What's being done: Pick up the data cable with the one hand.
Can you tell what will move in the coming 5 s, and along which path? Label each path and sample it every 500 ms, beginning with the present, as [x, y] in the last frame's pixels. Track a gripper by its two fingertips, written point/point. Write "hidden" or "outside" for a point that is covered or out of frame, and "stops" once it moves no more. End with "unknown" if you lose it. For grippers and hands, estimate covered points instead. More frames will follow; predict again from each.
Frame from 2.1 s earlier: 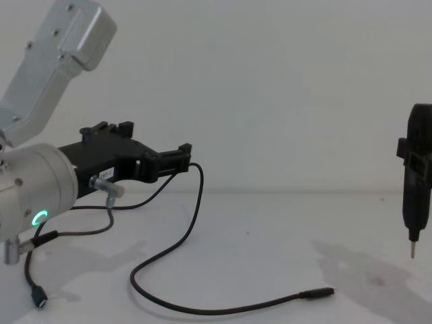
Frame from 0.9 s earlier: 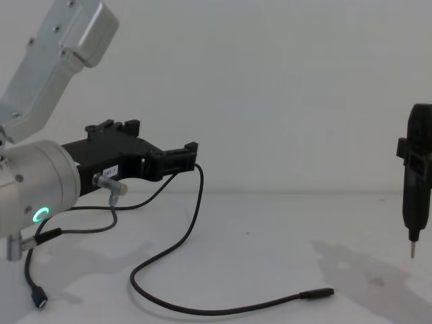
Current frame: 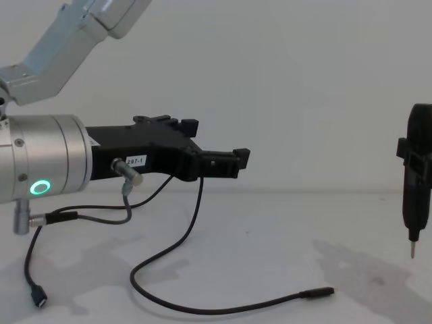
left gripper: [245, 157]/[193, 127] [240, 177]/[195, 138] [234, 215]/[200, 166] [243, 251]/[212, 199] [259, 271]/[226, 219] [266, 285]/[232, 233] [271, 298]/[238, 245] [273, 305]/[240, 253] [272, 308]/[242, 259] [271, 307]/[243, 263] [269, 306]/[244, 267]

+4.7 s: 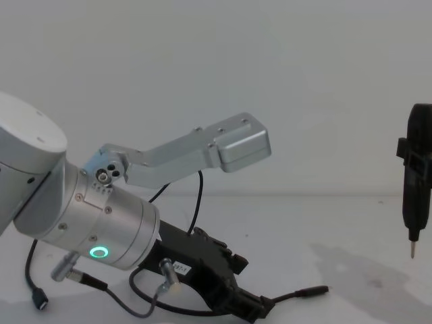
black data cable: [171, 250] [170, 249] [168, 248] [166, 248] [165, 247] [163, 245] [161, 245] [161, 241] [162, 227] [163, 220] [163, 217]
black voltage tester pen: [418, 173] [418, 173] [418, 173] [418, 173] [418, 173] [418, 173] [418, 173] [417, 167] [414, 132] [404, 112] [390, 104]
left gripper: [270, 307]/[244, 265] [268, 305]/[245, 268] [266, 303]/[246, 271] [264, 300]/[247, 273] [261, 298]/[247, 276] [258, 294]/[248, 278] [253, 290]/[249, 282] [251, 280]/[248, 275] [256, 249]/[252, 242] [260, 230]/[256, 223] [261, 223]/[257, 216]
right gripper: [401, 148]/[407, 150] [401, 148]/[407, 150] [401, 148]/[407, 150] [401, 148]/[407, 150] [401, 148]/[407, 150] [401, 148]/[407, 150] [401, 148]/[407, 150] [401, 141]/[407, 144] [400, 106]/[406, 110] [391, 85]/[397, 89] [378, 76]/[384, 81]

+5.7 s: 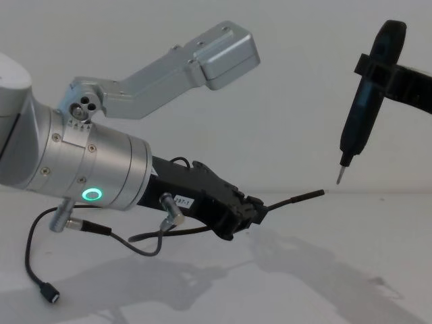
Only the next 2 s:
black voltage tester pen: [371, 94] [368, 98] [364, 102] [363, 106] [364, 107]
right gripper: [361, 64]/[367, 70] [359, 69]/[365, 74] [356, 73]/[362, 79] [356, 77]/[362, 82] [357, 78]/[363, 83]

